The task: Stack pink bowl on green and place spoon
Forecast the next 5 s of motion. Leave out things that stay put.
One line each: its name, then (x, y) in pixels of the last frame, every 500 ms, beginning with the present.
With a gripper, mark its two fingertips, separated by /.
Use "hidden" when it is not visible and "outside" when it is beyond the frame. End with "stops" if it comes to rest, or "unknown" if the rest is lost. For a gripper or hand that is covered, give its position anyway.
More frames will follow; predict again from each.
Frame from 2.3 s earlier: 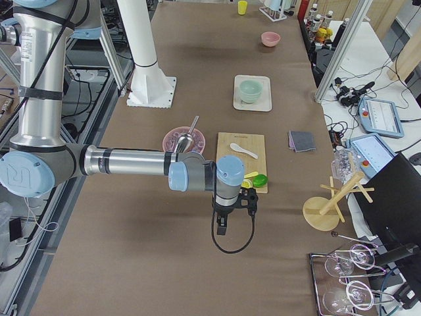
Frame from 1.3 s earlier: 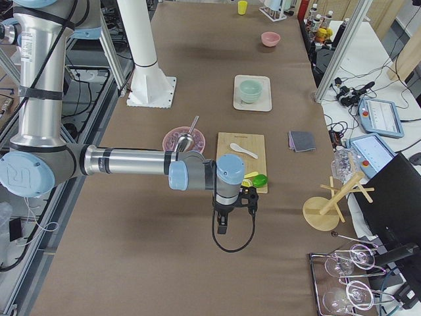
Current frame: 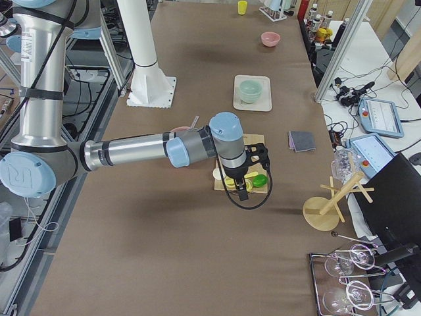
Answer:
small pink bowl: (270, 39) (270, 39) (270, 39) (270, 39) (270, 39) (270, 39) (270, 39) (269, 40) (266, 45) (262, 54) (257, 66)
robot's left gripper: outside outside outside/(252, 4) (262, 16)/(258, 21) (267, 24)/(265, 30) (268, 30)/(266, 36) (267, 34)/(266, 38) (266, 36)/(266, 37) (269, 35)/(269, 35) (261, 47)/(261, 47) (253, 61)/(253, 62)
robot's right gripper: (238, 178)/(244, 199) (244, 176)/(250, 197) (252, 173)/(260, 193) (264, 169)/(271, 188) (265, 166)/(272, 184) (265, 166)/(272, 184) (266, 164)/(273, 182) stops

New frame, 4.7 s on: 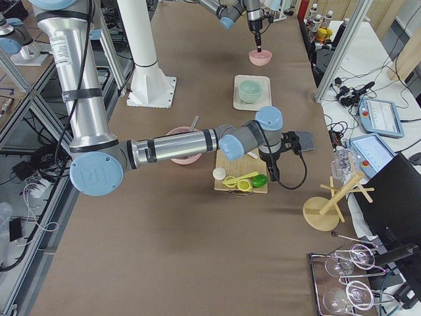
small pink bowl: (260, 57) (255, 71) (252, 81) (251, 84) stops
robot's left gripper: (257, 54)/(257, 54) (250, 66)/(251, 66) (248, 77)/(248, 78) (247, 80)/(248, 80) (248, 81)/(248, 81) (247, 81)/(248, 81) (247, 81)/(247, 82) (249, 66)/(250, 72) (254, 30)/(252, 35) (253, 0)/(248, 6) outside/(237, 0)
robot's right gripper: (267, 161)/(274, 179) (267, 161)/(273, 179) (267, 160)/(273, 179) (267, 160)/(273, 179) (267, 160)/(273, 179) (267, 160)/(273, 179) (267, 160)/(273, 179) (267, 157)/(272, 175) (265, 145)/(266, 162) (261, 141)/(260, 157) (256, 142)/(254, 156)

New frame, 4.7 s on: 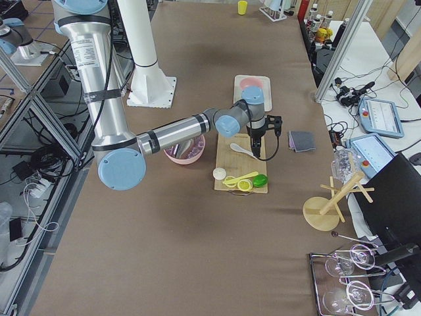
white spoon: (243, 150) (243, 150) (243, 150) (243, 150) (244, 148) (249, 134) (256, 112) (252, 88) stops
robot's left gripper: outside/(243, 1) outside/(236, 1) outside/(235, 1) outside/(235, 1) outside/(235, 1) outside/(235, 1) outside/(235, 1) outside/(235, 1) outside/(234, 2) outside/(235, 3) (240, 0)/(236, 5)
robot's right gripper: (259, 141)/(258, 157) (253, 141)/(250, 155) (250, 145)/(245, 157) (250, 153)/(247, 159) (250, 153)/(249, 155) (258, 136)/(257, 139) (262, 109)/(261, 111) (258, 88)/(257, 90) (254, 88)/(253, 89) (254, 88)/(253, 90) (256, 84)/(253, 92)

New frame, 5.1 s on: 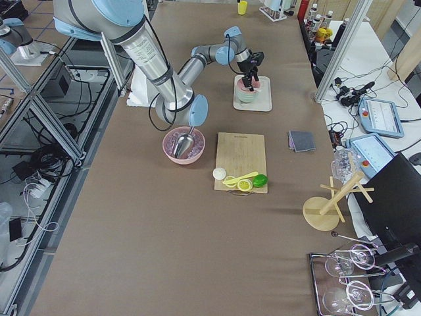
robot's left gripper: (240, 0)/(236, 5) (238, 0)/(236, 5) outside/(235, 2) outside/(234, 0) outside/(234, 0) outside/(234, 1) outside/(233, 2) outside/(232, 2) stops
robot's right gripper: (257, 83)/(253, 92) (267, 93)/(264, 102) (275, 113)/(277, 125) (273, 155)/(279, 171) (242, 201)/(246, 222) (224, 216)/(228, 238) (221, 208)/(222, 231) (224, 202)/(225, 225) stops

